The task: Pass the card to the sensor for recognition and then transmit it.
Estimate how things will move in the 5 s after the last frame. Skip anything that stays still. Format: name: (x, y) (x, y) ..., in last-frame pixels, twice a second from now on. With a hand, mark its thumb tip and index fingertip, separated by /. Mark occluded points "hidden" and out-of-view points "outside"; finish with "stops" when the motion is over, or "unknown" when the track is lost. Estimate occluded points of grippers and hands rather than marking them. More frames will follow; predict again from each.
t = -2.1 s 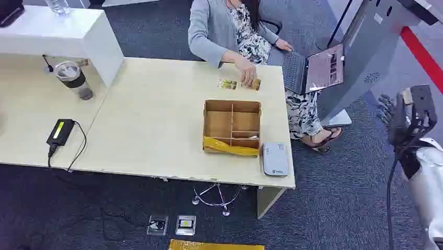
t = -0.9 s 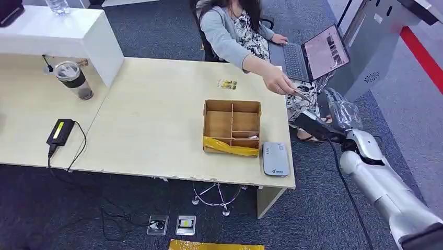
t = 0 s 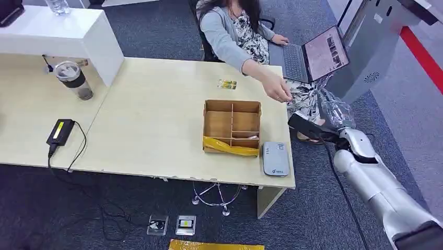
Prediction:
brown printed card: (293, 100) (300, 107) (302, 104) hidden hidden hidden hidden hidden hidden hidden hidden
grey laptop: (309, 59) (309, 58) (309, 58) (309, 58) (308, 62) (307, 61) (298, 52) (264, 12) (171, 57) (152, 78) (157, 83)
robot hand: (309, 114)/(320, 91) (312, 113)/(320, 89) (313, 108)/(316, 91) (310, 110)/(312, 100) (304, 119)/(309, 110) (297, 134)/(301, 124) (290, 148)/(293, 138) (284, 151)/(288, 142) (287, 155)/(291, 147) (293, 143)/(298, 134) (297, 115)/(302, 105)
human hand on the left: (289, 95)/(291, 99) (293, 102)/(297, 106) (295, 99)/(298, 103) (291, 100)/(292, 107) (281, 63)/(281, 70) (278, 58)/(280, 64) (269, 56)/(272, 62) (226, 20)/(226, 32) (159, 46)/(151, 52) (144, 63)/(134, 66) (143, 66)/(134, 70)
human hand on the right: (282, 43)/(288, 43) (281, 43)/(287, 43) (281, 43)/(287, 43) (281, 43)/(287, 43) (283, 46)/(289, 46) (284, 46)/(291, 47) (283, 43)/(290, 45) (273, 32)/(279, 32) (212, 57)/(218, 70) (196, 69)/(206, 86) (216, 70)/(222, 84)

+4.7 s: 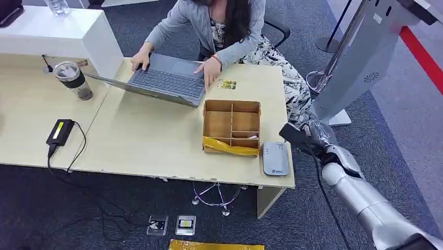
brown printed card: hidden hidden hidden (261, 73) (258, 84) (262, 82) stops
robot hand: (297, 134)/(301, 125) (297, 103)/(302, 92) (291, 100)/(295, 82) (284, 98)/(289, 73) (287, 104)/(291, 77) (294, 131)/(306, 102) (298, 148)/(302, 107) (275, 147)/(281, 107) (258, 146)/(266, 108) (250, 150)/(258, 112) (245, 152)/(251, 114)
human hand on the right: (195, 72)/(207, 88) (229, 68)/(233, 82) (240, 70)/(246, 80) (250, 71)/(259, 78) (255, 75)/(260, 79) (206, 3)/(202, 1) (206, 3)/(201, 1) (211, 5)/(206, 1) outside outside (238, 49)/(241, 55)

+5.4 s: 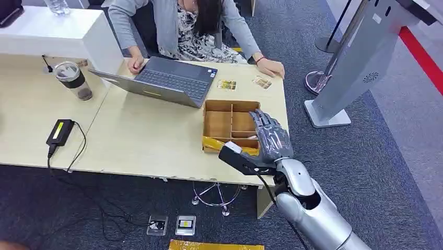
robot hand: (244, 151)/(250, 113) (243, 150)/(249, 113) (242, 150)/(248, 114) (240, 150)/(246, 114) (238, 150)/(244, 115) (237, 151)/(242, 117) (236, 153)/(242, 120) stops
human hand on the left: (139, 67)/(134, 72) (140, 63)/(135, 68) (141, 59)/(135, 62) (143, 60)/(134, 68) (145, 62)/(133, 74) (146, 63)/(132, 77) (147, 63)/(132, 77) (142, 64)/(129, 77) (122, 71)/(111, 73) (114, 79)/(104, 83) (115, 79)/(105, 83)

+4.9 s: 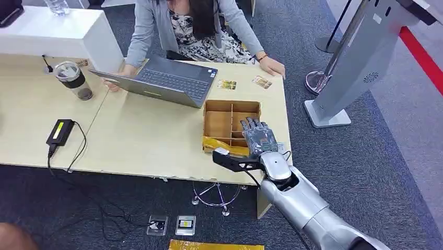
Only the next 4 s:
printed card: hidden hidden hidden (242, 142) (239, 137) (248, 98) (250, 91) stops
robot hand: (237, 151)/(241, 122) (238, 150)/(242, 122) (239, 148)/(242, 129) (241, 146)/(242, 136) (239, 141)/(241, 131) (250, 102)/(251, 90) (251, 96)/(253, 83) (251, 97)/(252, 86) (250, 99)/(251, 88)
human hand on the left: (115, 79)/(105, 83) (115, 79)/(105, 84) (116, 79)/(106, 83) (116, 79)/(106, 83) (116, 79)/(107, 83) (121, 72)/(110, 73) (162, 76)/(153, 80) (210, 83)/(206, 92) (249, 88)/(248, 102)
human hand on the right: (268, 71)/(276, 75) (268, 71)/(276, 75) (268, 71)/(277, 75) (268, 71)/(277, 75) (253, 59)/(259, 63) (243, 47)/(250, 50) outside outside outside

